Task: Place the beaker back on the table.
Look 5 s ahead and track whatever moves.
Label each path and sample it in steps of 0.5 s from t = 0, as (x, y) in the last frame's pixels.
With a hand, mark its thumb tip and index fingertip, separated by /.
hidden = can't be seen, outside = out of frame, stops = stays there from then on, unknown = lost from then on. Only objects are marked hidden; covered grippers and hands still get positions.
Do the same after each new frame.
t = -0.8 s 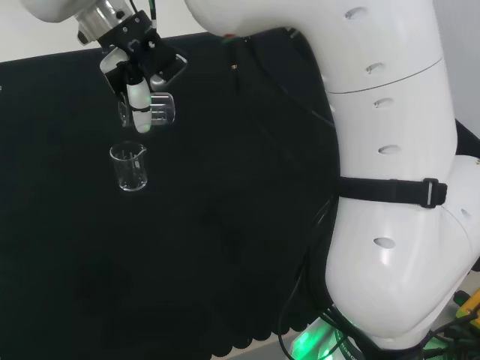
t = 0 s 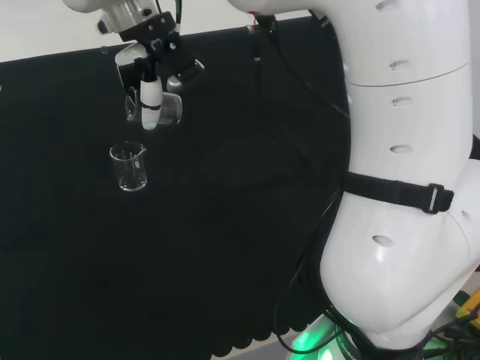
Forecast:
clear glass beaker: (154, 107) (156, 107) (160, 109) (164, 111) (168, 115) (171, 120) (173, 125) (173, 130) (172, 133) (172, 135) (172, 138)
five-fingered robot hand: (149, 128)/(131, 99) (150, 128)/(136, 98) (153, 129)/(140, 99) (157, 130)/(144, 101) (162, 132)/(150, 104) (165, 135)/(154, 109) (167, 138)/(156, 113) (168, 143)/(158, 117) (166, 145)/(157, 120) (166, 147)/(157, 121) (166, 150)/(158, 124)

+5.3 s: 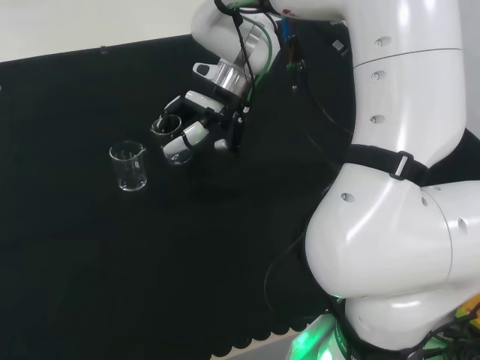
clear glass beaker: (172, 139) (173, 141) (173, 142) (173, 144) (172, 146) (171, 148) (170, 147) (167, 148) (164, 148) stops
five-fingered robot hand: (165, 151)/(158, 126) (166, 151)/(160, 127) (166, 152)/(161, 129) (166, 155)/(161, 131) (165, 157)/(161, 132) (165, 159)/(159, 133) (164, 158)/(155, 132) (162, 161)/(151, 133) (163, 159)/(145, 131) stops

